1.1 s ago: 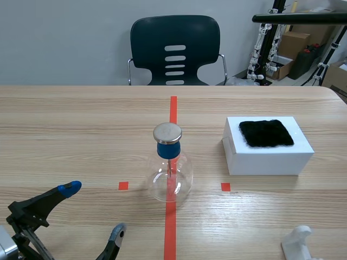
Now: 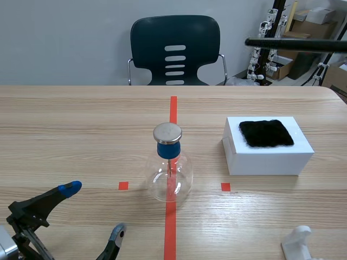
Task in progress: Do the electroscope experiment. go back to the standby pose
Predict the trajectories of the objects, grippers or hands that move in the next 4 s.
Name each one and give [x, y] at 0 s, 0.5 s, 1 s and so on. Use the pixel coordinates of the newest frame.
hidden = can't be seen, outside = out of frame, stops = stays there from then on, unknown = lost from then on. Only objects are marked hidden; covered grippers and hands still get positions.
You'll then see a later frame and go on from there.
black rubber rod: [299, 44] [287, 95] [274, 145] [265, 186] stops

